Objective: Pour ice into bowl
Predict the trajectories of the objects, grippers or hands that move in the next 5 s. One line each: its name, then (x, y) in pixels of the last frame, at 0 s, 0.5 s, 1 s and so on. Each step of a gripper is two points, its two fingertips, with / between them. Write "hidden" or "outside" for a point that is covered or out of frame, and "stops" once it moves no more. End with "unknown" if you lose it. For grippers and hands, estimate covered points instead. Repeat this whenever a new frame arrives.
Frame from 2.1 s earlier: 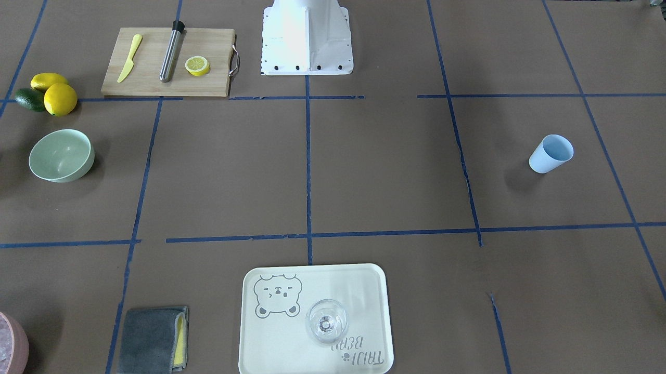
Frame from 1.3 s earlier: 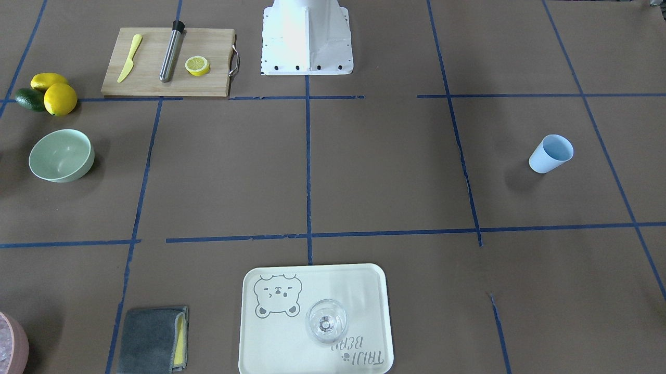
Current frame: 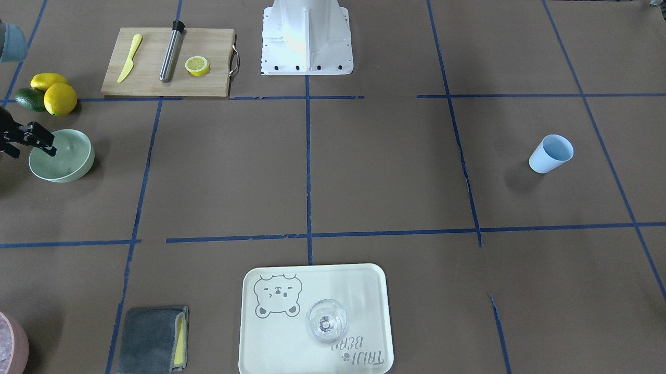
green bowl: (61, 156) (69, 155) (77, 155) (124, 149) (210, 139) (296, 128) (357, 134) (375, 142) (370, 146) stops
robot's left gripper: outside outside outside outside outside outside outside outside outside outside/(640, 127) (615, 145)/(577, 132)
robot's right gripper: (54, 152)/(20, 155) (61, 158)/(34, 159) (63, 164)/(56, 165) (76, 150)/(73, 150) (141, 140)/(139, 141) (272, 128)/(270, 128) (359, 135)/(357, 135) (354, 144)/(352, 144) (359, 140)/(339, 136) (334, 133)/(304, 128) (325, 137)/(295, 131)

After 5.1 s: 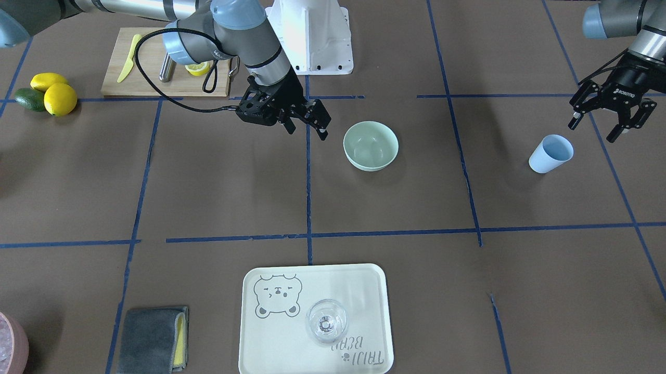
robot's left gripper: (609, 141)/(572, 129) (599, 132)/(565, 127) (585, 128)/(551, 126) (573, 127)/(540, 127) (564, 136)/(532, 137) (557, 143)/(525, 145) (561, 146)/(529, 148) (564, 151)/(532, 154) (568, 154)/(536, 158) (565, 157)/(534, 161) (568, 161)/(539, 166)

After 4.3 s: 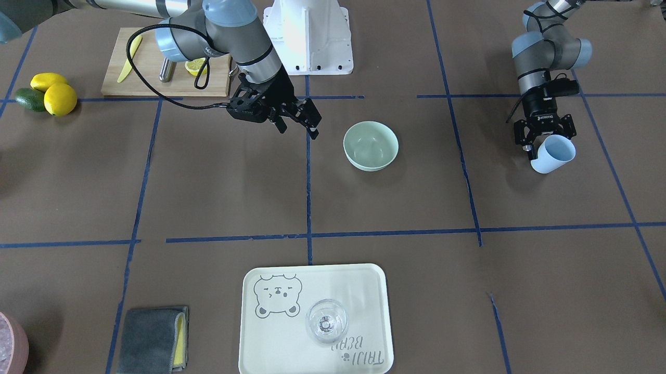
light blue cup: (554, 154) (556, 155) (559, 156) (520, 150) (470, 142) (428, 135) (409, 132) (408, 132) (410, 131) (412, 130) (414, 127)
ice cubes: hidden hidden hidden hidden hidden (433, 136) hidden hidden hidden (383, 144) (371, 150)
robot's left gripper: (566, 156)/(535, 160) (568, 160)/(537, 164) (568, 164)/(543, 168) (530, 172)/(504, 172) (485, 165)/(456, 163) (440, 147)/(415, 146) (420, 142)/(404, 146) (412, 143)/(409, 147) (411, 140)/(413, 145) (416, 134)/(421, 142) (419, 130)/(425, 141)
robot's right gripper: (315, 137)/(285, 131) (313, 136)/(284, 130) (313, 136)/(284, 130) (313, 136)/(284, 130) (302, 138)/(273, 133) (283, 149)/(254, 143) (268, 161)/(239, 153) (260, 166)/(230, 159) (252, 171)/(223, 162) stops

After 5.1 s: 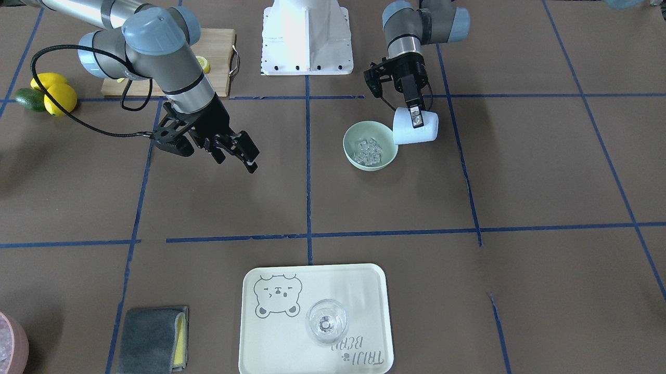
light blue cup: (415, 126) (437, 127) (458, 129) (482, 131) (518, 134) (554, 138) (552, 146) (550, 151) stops
robot's left gripper: (418, 128)/(424, 139) (417, 118)/(416, 129) (443, 134)/(429, 139) (503, 139)/(476, 143) (538, 139)/(510, 146) (561, 150)/(537, 152) (560, 157)/(536, 159) (559, 161)/(535, 164) stops

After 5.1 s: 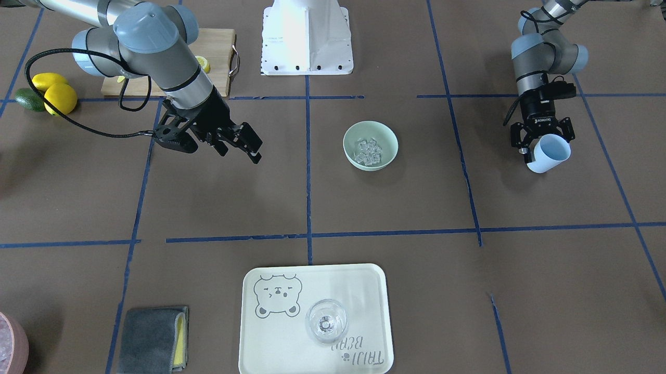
robot's left gripper: (562, 161)/(532, 164) (565, 158)/(531, 162) (572, 150)/(537, 153) (575, 141)/(539, 142) (585, 138)/(545, 139) (623, 147)/(576, 150) outside/(627, 162) outside/(665, 169) outside outside outside
robot's right gripper: (258, 161)/(227, 154) (258, 160)/(227, 153) (260, 159)/(229, 152) (260, 158)/(230, 152) (261, 157)/(231, 151) (266, 152)/(235, 147) (276, 145)/(245, 141) (307, 131)/(275, 130) (344, 129)/(310, 128) (369, 140)/(334, 137) (362, 145)/(333, 141)

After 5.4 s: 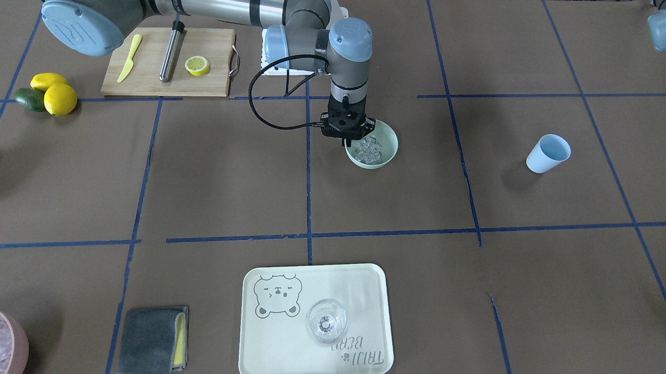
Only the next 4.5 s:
green bowl: (370, 144) (327, 139) (269, 138) (183, 145) (98, 152) (83, 155) stops
ice cubes: (367, 150) (328, 145) (274, 144) (191, 151) (109, 158) (94, 160) stops
robot's right gripper: (350, 144)/(343, 143) (327, 136)/(325, 135) (235, 144)/(233, 143) (125, 150)/(123, 150) (71, 158)/(70, 158) (66, 160)/(65, 160) (71, 160)/(62, 160) (61, 155)/(32, 158) (9, 166)/outside outside

